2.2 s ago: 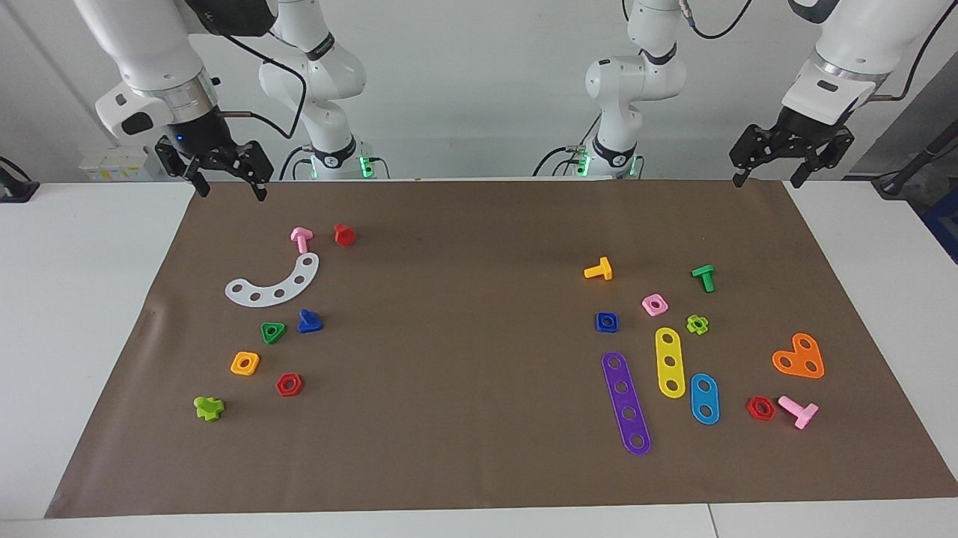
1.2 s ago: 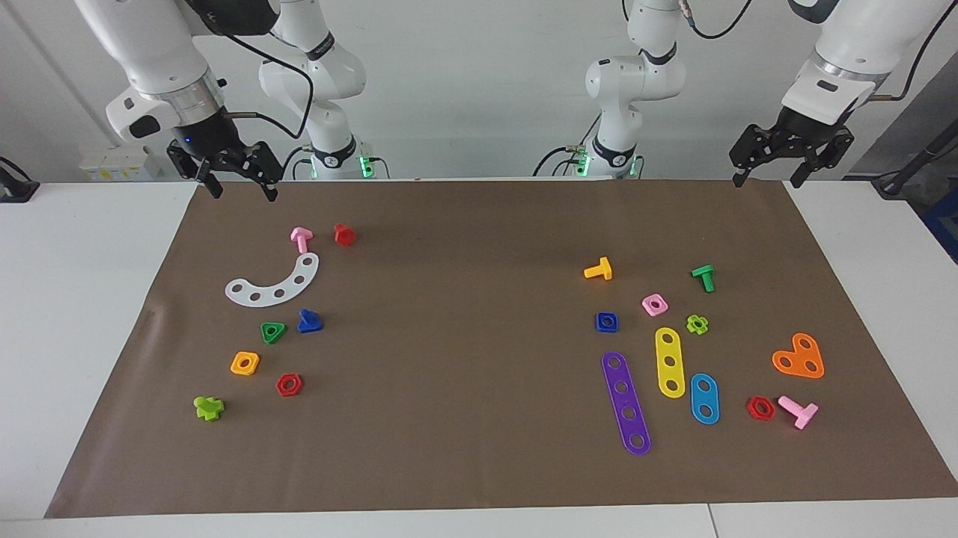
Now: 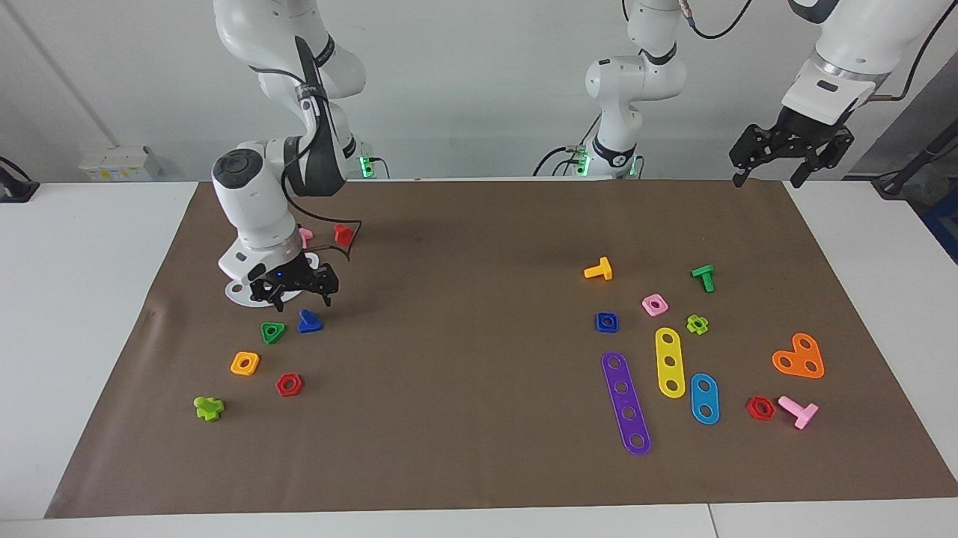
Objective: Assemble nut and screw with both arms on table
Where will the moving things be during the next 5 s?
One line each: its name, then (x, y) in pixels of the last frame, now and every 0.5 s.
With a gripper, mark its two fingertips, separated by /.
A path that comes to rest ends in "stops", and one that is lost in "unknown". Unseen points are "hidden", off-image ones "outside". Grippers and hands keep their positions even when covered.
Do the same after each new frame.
blue screw with triangular head: (310, 321) (310, 321) (310, 321) (309, 322) (307, 323) (328, 305) (363, 286) (433, 289) (445, 292) (465, 297) (474, 301)
robot's right gripper: (283, 308)/(327, 303) (291, 318)/(328, 314) (290, 323)/(320, 320) (297, 325)/(315, 323) (301, 326)/(310, 325) (306, 307)/(316, 307) (356, 284)/(366, 284) (430, 289)/(439, 290) (449, 296)/(458, 297) (460, 297)/(469, 298) (480, 306)/(488, 308)

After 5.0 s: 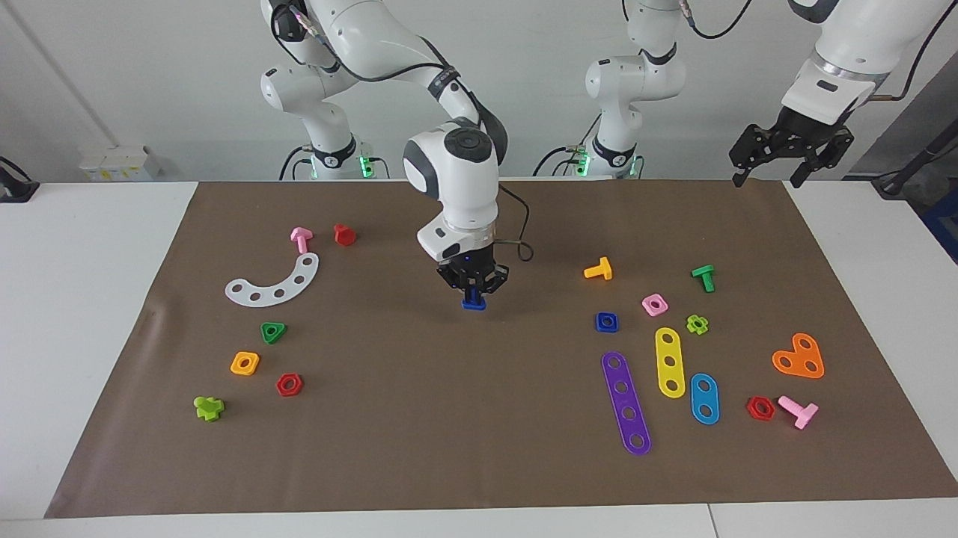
blue screw with triangular head: (473, 300) (487, 312) stops
robot's left gripper: (742, 182)/(796, 181) (741, 181)/(795, 181) (739, 183)/(793, 183) (734, 186)/(788, 187) (720, 229)/(772, 229) (678, 289)/(726, 287) (640, 310)/(684, 308) (614, 319)/(656, 318) (599, 326)/(638, 326) (594, 325)/(629, 326) (599, 327)/(618, 328)
robot's right gripper: (479, 306)/(487, 307) (483, 313)/(492, 314) (484, 316)/(494, 317) (461, 307)/(502, 315) (388, 296)/(434, 305) (288, 271)/(339, 279) (223, 218)/(275, 227) (185, 189)/(237, 197) (194, 191)/(246, 198) stops

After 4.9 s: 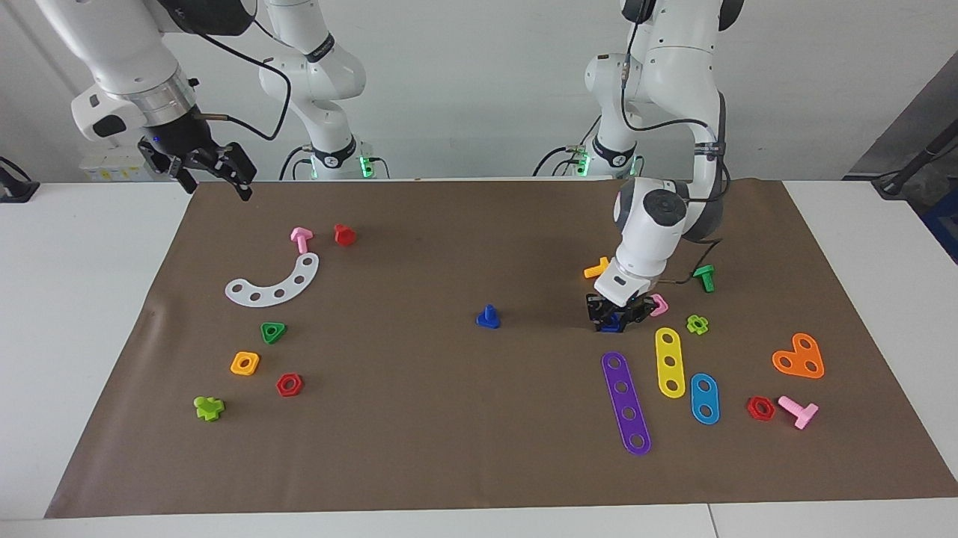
blue square nut: (609, 321) (612, 323) (561, 317) (513, 308) (496, 305) (492, 308) (490, 309) stops
robot's left gripper: (599, 327)/(619, 328) (602, 329)/(622, 330) (552, 323)/(574, 324) (497, 314)/(518, 315) (485, 311)/(506, 314) (482, 314)/(503, 316) (480, 312)/(500, 315) (473, 309)/(507, 313) (494, 304)/(537, 307) (598, 283)/(645, 287) (698, 244)/(749, 246)

